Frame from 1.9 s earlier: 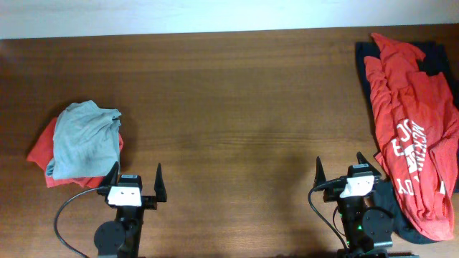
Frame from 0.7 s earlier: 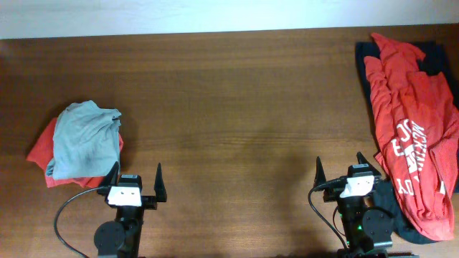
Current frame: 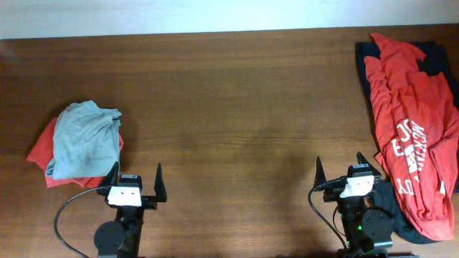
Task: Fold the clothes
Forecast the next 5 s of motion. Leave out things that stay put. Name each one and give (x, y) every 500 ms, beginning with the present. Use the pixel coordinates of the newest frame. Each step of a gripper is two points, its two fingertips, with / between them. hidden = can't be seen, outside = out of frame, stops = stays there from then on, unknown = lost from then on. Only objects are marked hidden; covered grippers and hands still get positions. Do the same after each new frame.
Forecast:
red T-shirt with white lettering: (415, 133) (415, 133) (415, 133) (415, 133) (415, 132) (414, 130) (413, 129) (413, 128) (406, 120) (326, 100) (315, 101)
robot's left gripper: (117, 164)/(156, 164) (117, 165)/(156, 165) (110, 159)/(151, 158) (112, 136)/(152, 136) (113, 136)/(153, 136) (113, 136)/(153, 136) (113, 136)/(153, 136) (113, 136)/(153, 136) (113, 135)/(153, 136) (113, 135)/(153, 136) (124, 132)/(158, 133)
robot's right gripper: (319, 158)/(357, 154) (320, 158)/(357, 156) (327, 148)/(366, 147) (335, 106)/(375, 107) (449, 107)/outside (446, 122)/outside (442, 138)/(449, 143) (454, 132)/(454, 132) (384, 80)/(384, 80) (213, 105)/(224, 99) (273, 94)/(299, 89)

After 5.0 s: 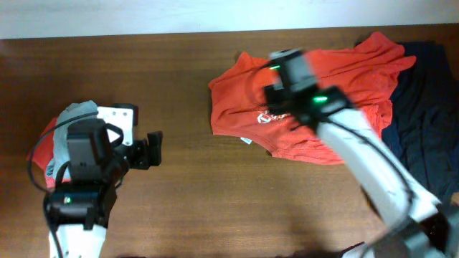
red T-shirt with white lettering: (315, 101) (315, 101) (315, 101) (314, 100) (258, 92) (245, 90) (245, 90) (245, 90) (245, 90) (235, 101) (232, 104)
robot's left gripper: (124, 132)/(158, 133) (192, 118)/(217, 125) (204, 118)/(230, 124) (224, 125)/(224, 125) (136, 88)/(144, 86) (179, 129)/(204, 119) (226, 145)/(251, 131) (231, 144)/(251, 130) (237, 137)/(237, 137) (160, 154)/(160, 154) (136, 153)/(136, 153)
robot's right gripper: (273, 94)/(299, 89) (341, 119)/(375, 123) (346, 122)/(380, 127) (346, 122)/(380, 127) (346, 123)/(380, 128) (346, 123)/(380, 128) (346, 123)/(380, 129) (346, 124)/(380, 129) (346, 124)/(380, 129) (344, 123)/(380, 128) (321, 130)/(345, 134)

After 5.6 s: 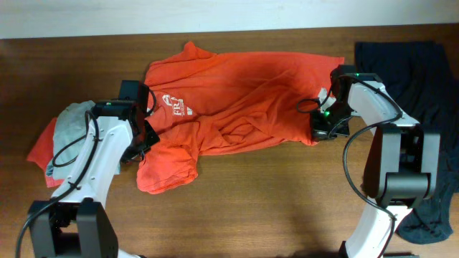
red T-shirt with white lettering: (229, 108) (229, 108) (234, 120) (235, 121) (235, 121) (235, 121) (235, 121) (229, 112) (231, 112) (242, 139) (241, 70)
robot's left gripper: (138, 152)/(138, 152) (138, 152)/(138, 152) (138, 152)/(138, 152) (138, 152)/(138, 152) (138, 152)/(138, 152) (138, 152)/(138, 152) (138, 152)/(138, 152) (126, 133)/(126, 133) (70, 97)/(70, 97) (82, 71)/(82, 71) (125, 15)/(125, 15)
robot's right gripper: (314, 139)/(314, 139) (326, 124)/(326, 124) (322, 112)/(336, 112) (334, 142)/(352, 144) (319, 171)/(338, 176) (317, 183)/(331, 187) (324, 185)/(324, 185) (351, 126)/(351, 126) (421, 91)/(422, 91) (419, 64)/(419, 64) (392, 25)/(393, 25)

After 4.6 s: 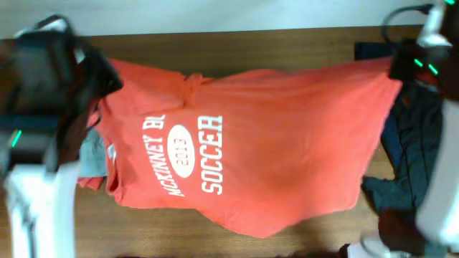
red T-shirt with white lettering: (244, 144) (240, 51) (240, 80) (242, 104) (242, 111) (241, 112) (240, 103) (239, 96) (238, 92) stops
robot's left gripper: (99, 62)/(99, 62) outside (139, 98)/(139, 98) (153, 161)/(153, 161) (157, 183)/(157, 183) (144, 156)/(144, 156) (147, 139)/(147, 139) (139, 127)/(139, 127) (139, 110)/(139, 110) (138, 102)/(139, 101) (140, 106)/(143, 105)
robot's right gripper: (401, 57)/(401, 57) (412, 18)/(413, 18) (382, 98)/(382, 98) (366, 147)/(367, 147) (360, 168)/(360, 168) (363, 158)/(363, 158) (363, 138)/(363, 138) (356, 120)/(356, 120) (353, 108)/(353, 108) (349, 106)/(351, 107) (342, 101)/(358, 105)

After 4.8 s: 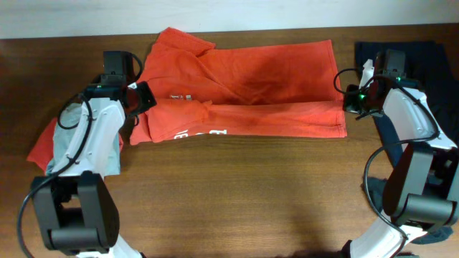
robot's left gripper: (140, 103)/(141, 103) (134, 108)/(149, 101) (138, 122)/(154, 115) (160, 133)/(163, 132) (171, 131)/(171, 131) (166, 117)/(167, 117) (167, 112)/(167, 112) (150, 66)/(157, 62) (151, 139)/(152, 139) (148, 147)/(161, 142) (146, 141)/(146, 141)
robot's right gripper: (349, 104)/(350, 105) (338, 101)/(361, 106) (337, 109)/(360, 115) stops

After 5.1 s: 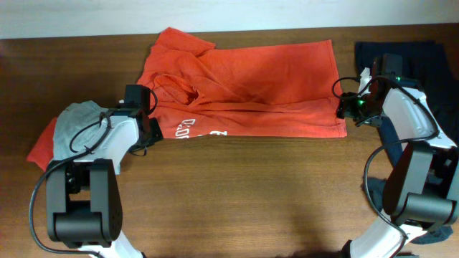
red T-shirt with white lettering: (237, 90) (236, 91) (236, 91) (236, 91) (234, 93) (230, 99) (230, 99) (230, 99) (229, 101) stops
robot's left gripper: (144, 141)/(144, 141) (133, 141)/(134, 141) (138, 123)/(144, 121) (151, 129)/(156, 127) (151, 139)/(156, 137) (149, 155)/(155, 153) (149, 154)/(155, 152) (149, 154)/(155, 152) (148, 159)/(154, 158) stops
robot's right gripper: (337, 113)/(359, 118) (337, 113)/(358, 118) (341, 112)/(355, 115) (332, 115)/(346, 119) (329, 127)/(344, 130) (342, 149)/(355, 152) (331, 111)/(342, 114) (320, 122)/(329, 123) (334, 145)/(342, 146) (335, 144)/(344, 145) (334, 133)/(349, 135)

